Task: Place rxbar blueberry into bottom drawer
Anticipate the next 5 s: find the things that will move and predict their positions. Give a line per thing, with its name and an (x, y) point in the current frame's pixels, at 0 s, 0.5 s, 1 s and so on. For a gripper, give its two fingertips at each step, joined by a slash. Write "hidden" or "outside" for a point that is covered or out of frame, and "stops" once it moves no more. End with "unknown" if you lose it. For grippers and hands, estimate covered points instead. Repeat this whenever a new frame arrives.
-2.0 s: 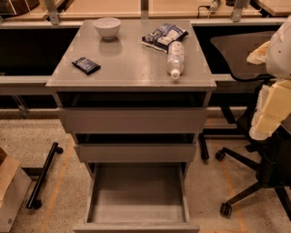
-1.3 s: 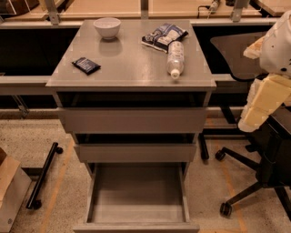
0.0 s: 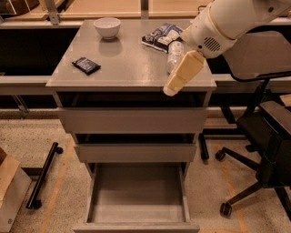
white robot gripper with yellow fingers: (168, 92)/(181, 37) (162, 91)/(176, 38) (146, 86)/(161, 40) (124, 80)/(140, 42) (116, 77)/(133, 43) (108, 76)/(124, 42) (98, 73)/(114, 43) (88, 74)/(104, 44) (79, 74)/(94, 46) (73, 75)/(87, 51) (73, 75)/(82, 58)

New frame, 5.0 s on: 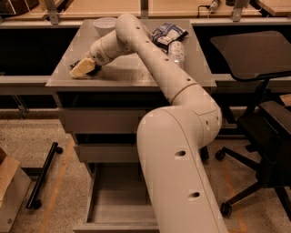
dark blue rxbar blueberry snack bar: (85, 67) (89, 68) (97, 65) (106, 73) (115, 91) (117, 102) (120, 114) (118, 135) (116, 155) (114, 168) (113, 175)
white robot gripper with yellow fingers: (73, 75)/(82, 58) (76, 71)/(79, 63) (84, 66)/(86, 59) (92, 75)/(95, 66) (100, 94)/(104, 82) (103, 106)/(106, 92) (105, 117)/(109, 103) (104, 138)/(108, 124) (104, 157)/(108, 145) (103, 170)/(106, 158) (101, 177)/(104, 165)

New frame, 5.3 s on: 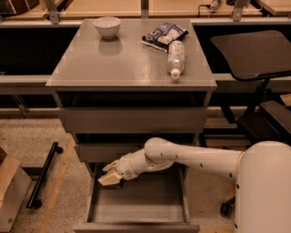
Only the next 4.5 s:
dark blue rxbar blueberry snack bar: (112, 179) (112, 186) (112, 193) (116, 196) (116, 197) (115, 200) (116, 203) (117, 207) (116, 211) (116, 212)
white robot gripper with yellow fingers: (100, 181)/(103, 170) (100, 188)/(103, 177) (100, 195)/(104, 184) (106, 198)/(110, 187) (107, 199)/(111, 188) (107, 202)/(110, 191) (108, 205)/(111, 195) (109, 209)/(112, 199) (109, 214)/(115, 198) (110, 218)/(118, 196)

